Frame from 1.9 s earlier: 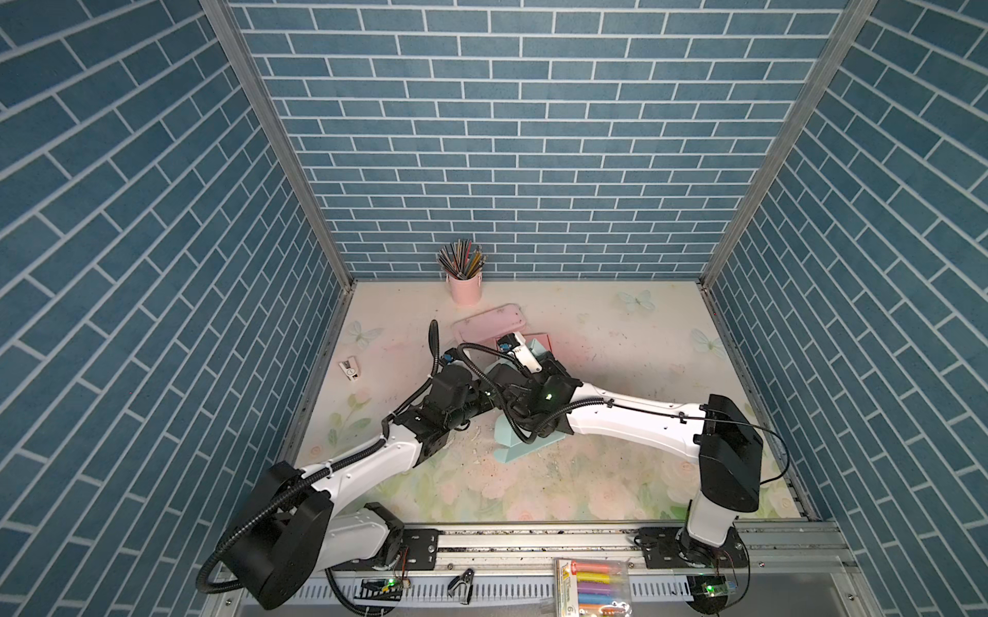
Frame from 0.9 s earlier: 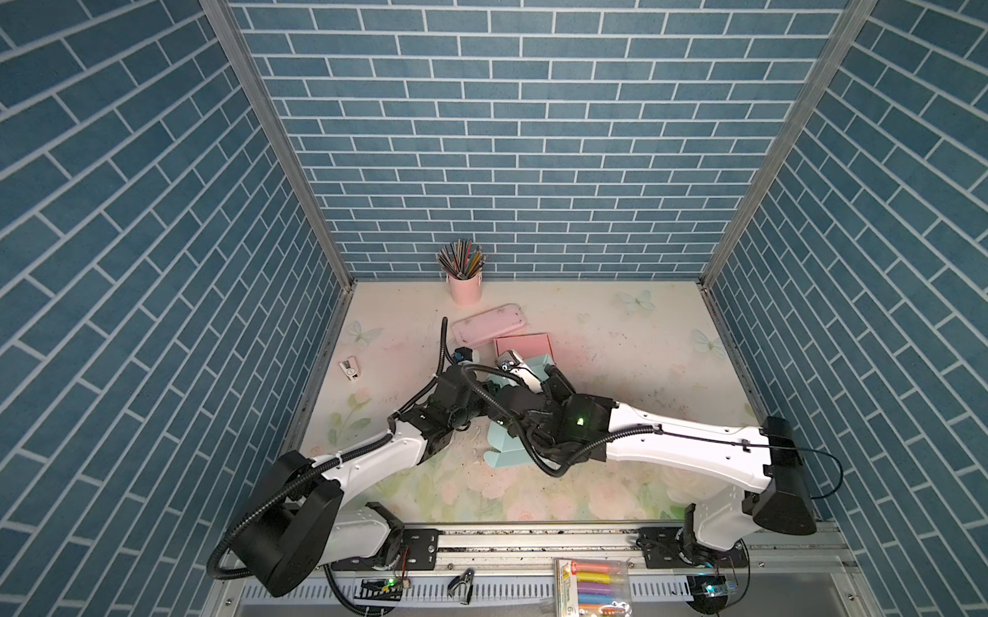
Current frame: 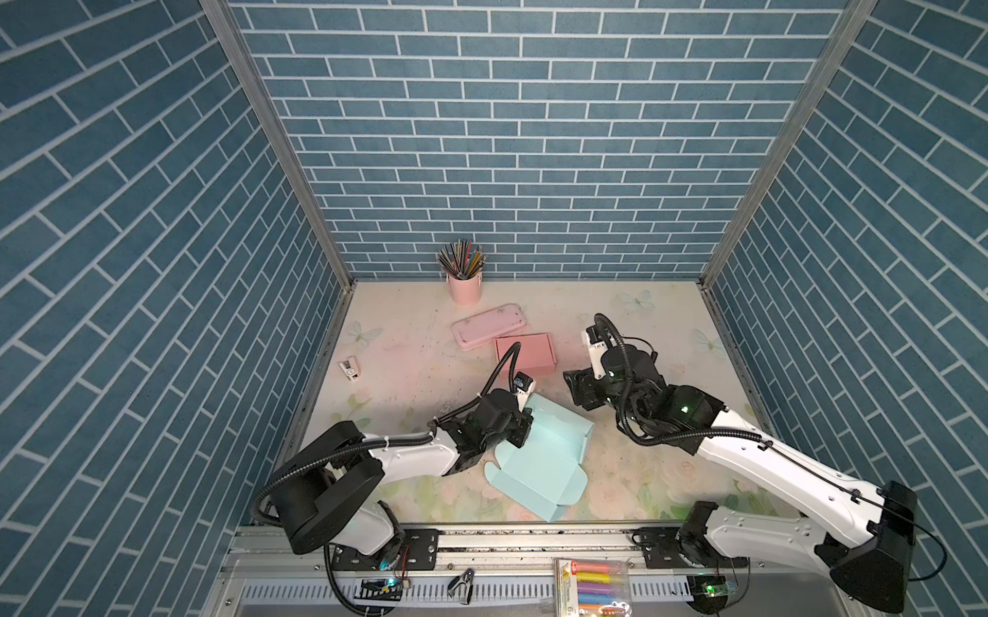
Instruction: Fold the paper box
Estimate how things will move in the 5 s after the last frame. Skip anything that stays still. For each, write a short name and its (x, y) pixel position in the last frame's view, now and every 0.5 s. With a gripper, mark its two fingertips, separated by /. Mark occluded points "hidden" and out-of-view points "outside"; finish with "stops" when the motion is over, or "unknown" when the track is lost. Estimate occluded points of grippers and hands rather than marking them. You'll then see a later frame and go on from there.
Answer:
robot's left gripper: (528, 410)/(530, 411) (529, 410)/(531, 412) (526, 410)/(532, 414) (527, 409)/(532, 413) (529, 409)/(532, 411) (531, 408)/(533, 409) (532, 408)/(533, 409) (531, 409)/(535, 412) (527, 411)/(536, 416) (516, 415)/(534, 426) (503, 422)/(526, 434)
robot's right gripper: (566, 373)/(592, 364) (569, 372)/(594, 365) (571, 372)/(596, 365) (561, 385)/(581, 383) (543, 405)/(557, 406) (547, 406)/(558, 410) (548, 405)/(557, 411) (547, 409)/(557, 415) (548, 409)/(562, 413) (542, 411)/(563, 406) (542, 424)/(565, 415)

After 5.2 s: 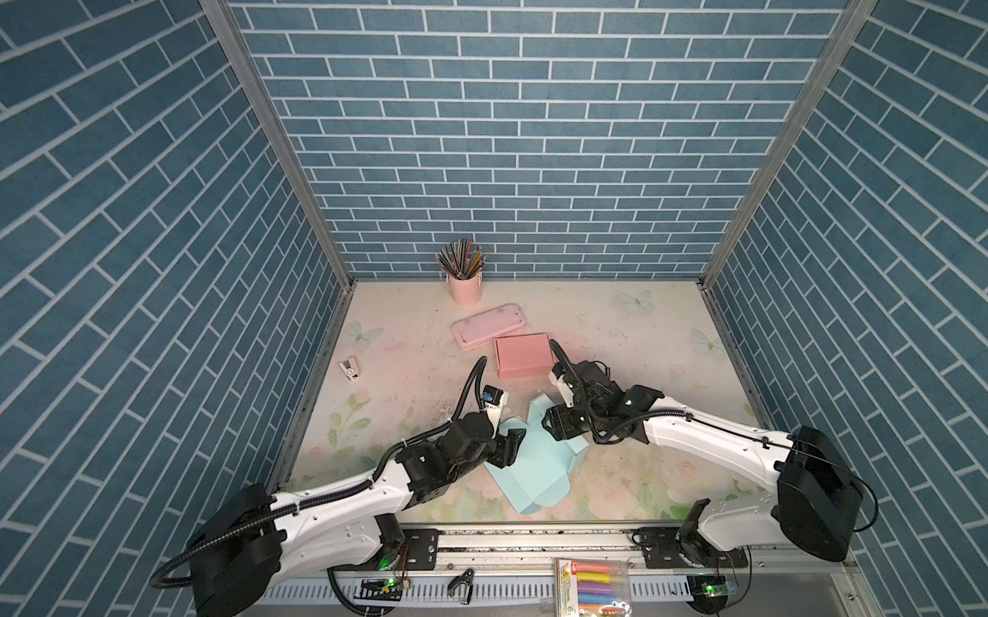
light blue paper box: (539, 458) (540, 449) (543, 437) (545, 435) (545, 436) (545, 435) (545, 423) (540, 411) (535, 409) (537, 414) (539, 418)
robot's left gripper: (501, 422)/(525, 432) (476, 413)/(501, 415) (472, 426)/(497, 425) (484, 430)/(505, 425) (502, 437)/(513, 434) (506, 433)/(508, 432) (506, 412)/(507, 412) (511, 391)/(512, 392) (516, 384)/(517, 385) (524, 389)/(525, 390) (527, 390)/(528, 390)
robot's right gripper: (543, 424)/(565, 416) (554, 426)/(572, 422) (565, 422)/(579, 423) (567, 422)/(580, 424) (568, 423)/(581, 425) (571, 427)/(586, 429) (583, 416)/(603, 414) (593, 403)/(616, 398) (577, 384)/(596, 367) (563, 383)/(577, 362) (556, 380)/(563, 364)

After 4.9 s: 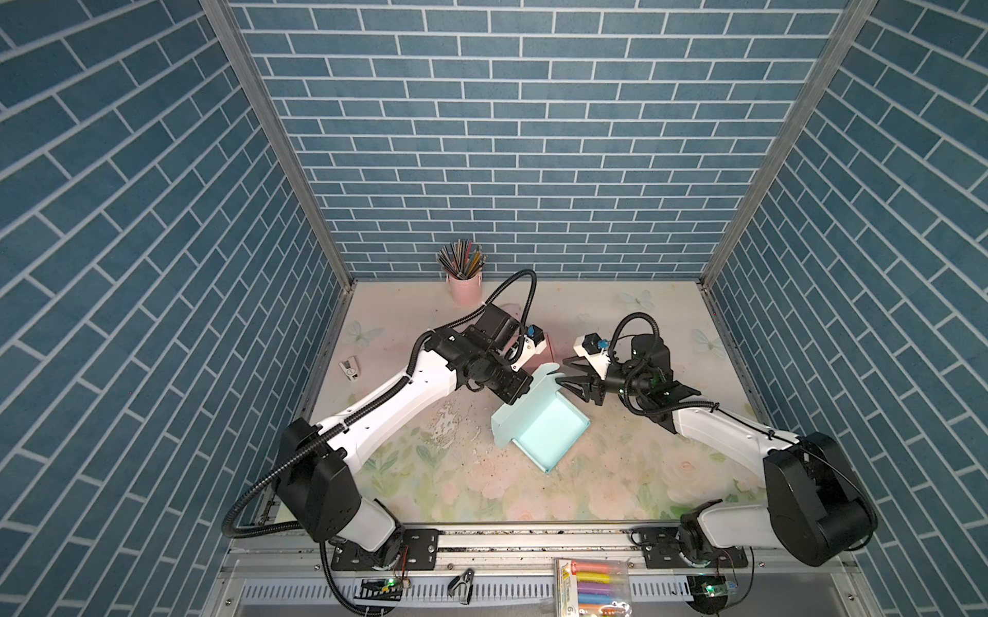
robot's left gripper: (527, 390)/(528, 390) (526, 389)/(527, 390) (522, 384)/(528, 389) (500, 387)/(522, 402) (497, 395)/(520, 406) (507, 395)/(530, 407) (512, 396)/(526, 402) (511, 401)/(515, 403) (511, 404)/(513, 405) (505, 395)/(507, 396) (500, 393)/(509, 396)
robot's right gripper: (557, 379)/(564, 362) (555, 382)/(557, 375) (555, 384)/(555, 383) (568, 390)/(568, 390) (579, 388)/(579, 388) (588, 387)/(588, 387) (590, 389)/(590, 389) (585, 392)/(585, 392) (581, 394)/(582, 393) (568, 386)/(569, 386) (565, 388)/(566, 387)

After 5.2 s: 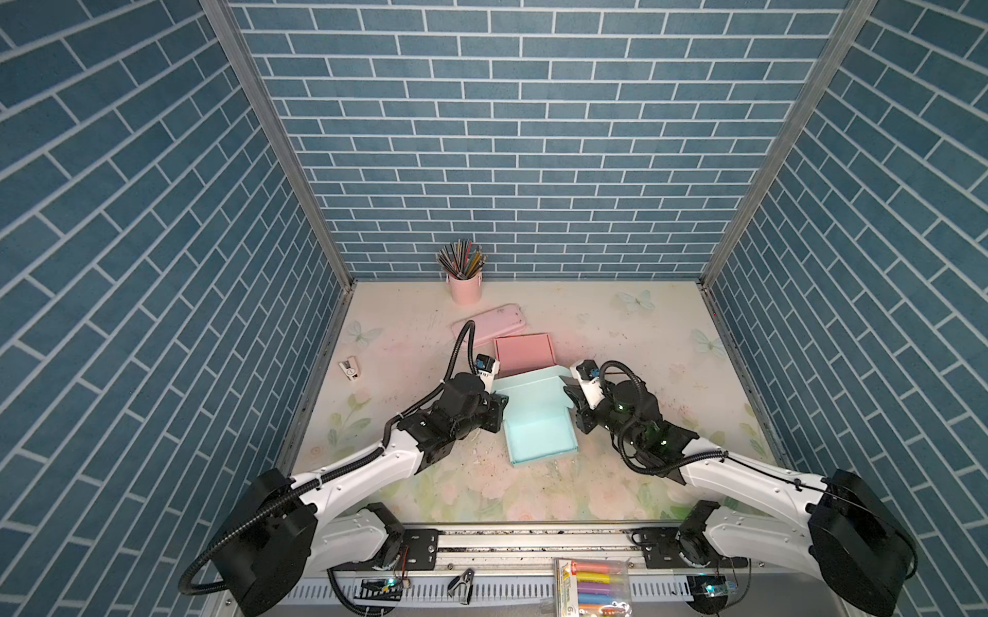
robot's left gripper: (499, 396)/(508, 399) (497, 402)/(505, 404) (496, 406)/(499, 407) (502, 400)/(503, 400) (501, 384)/(502, 385) (502, 383)/(502, 383) (504, 388)/(505, 388) (507, 397)/(507, 397) (508, 404)/(509, 405) (513, 410)/(514, 410) (515, 413)/(516, 414)
robot's right gripper: (565, 388)/(566, 388) (567, 389)/(567, 389) (568, 388)/(569, 388) (568, 386)/(569, 386) (559, 378)/(561, 376) (556, 385)/(559, 383) (558, 392)/(561, 390) (561, 400)/(564, 398) (564, 410)/(567, 408) (568, 421)/(575, 417) (579, 427)/(587, 422)

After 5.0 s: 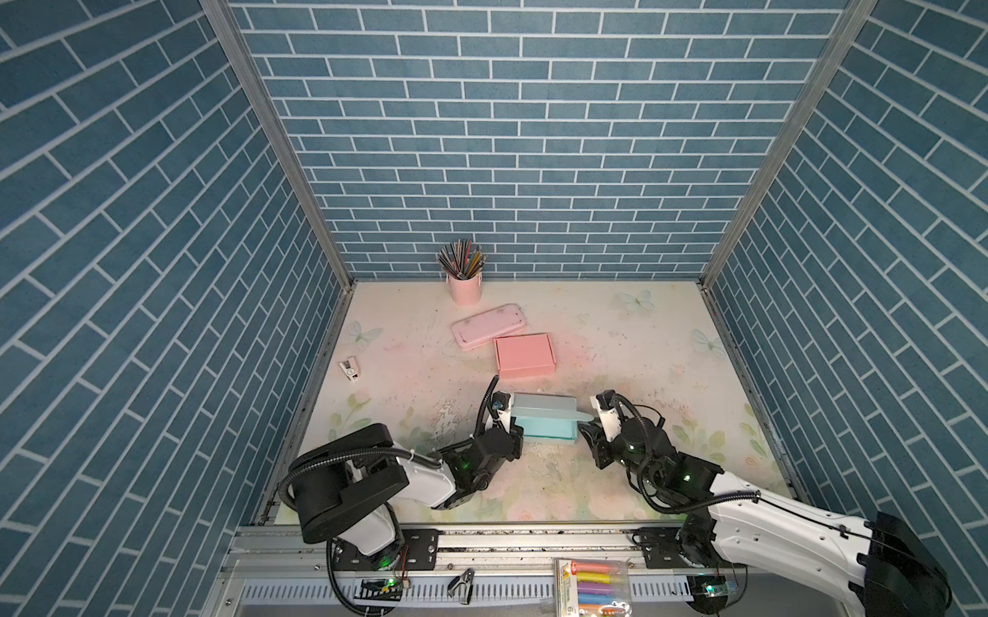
robot's left gripper: (515, 414)/(516, 414) (518, 416)/(519, 417) (519, 419)/(521, 420) (521, 426)/(531, 431) (520, 434)/(536, 442) (511, 442)/(533, 456) (505, 413)/(528, 422) (518, 397)/(537, 401) (524, 404)/(542, 408) (523, 408)/(541, 411) (519, 415)/(536, 418)
robot's right gripper: (579, 426)/(588, 421) (585, 406)/(595, 401) (571, 404)/(580, 399) (567, 412)/(576, 407) (567, 418)/(576, 414) (567, 420)/(576, 415) (568, 421)/(577, 416) (571, 420)/(580, 415) (587, 404)/(610, 407) (585, 426)/(606, 437) (577, 427)/(594, 435)

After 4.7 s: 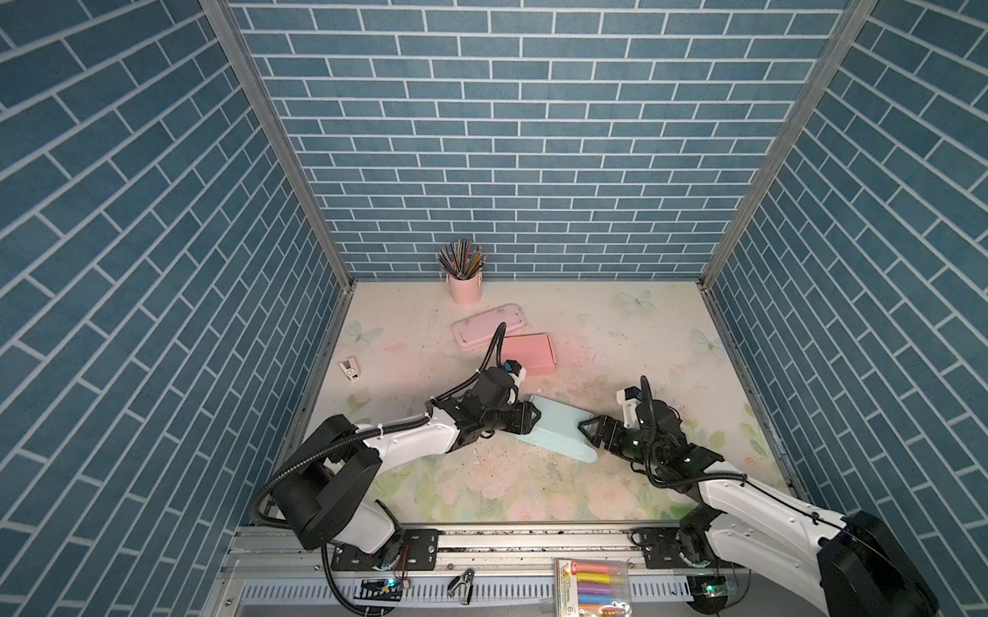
robot's left gripper: (521, 411)/(539, 414) (518, 416)/(536, 419) (515, 421)/(531, 424) (512, 421)/(528, 423) (511, 424)/(525, 425) (512, 423)/(525, 424) (504, 415)/(523, 418) (504, 438)/(525, 441) (509, 442)/(529, 445) (514, 447)/(533, 451) (515, 449)/(532, 452)
robot's right gripper: (580, 425)/(600, 435) (574, 424)/(588, 431) (566, 418)/(578, 422) (565, 415)/(574, 417) (566, 416)/(574, 418) (566, 417)/(578, 419) (570, 413)/(590, 415) (565, 440)/(585, 440) (562, 446)/(583, 446) stops

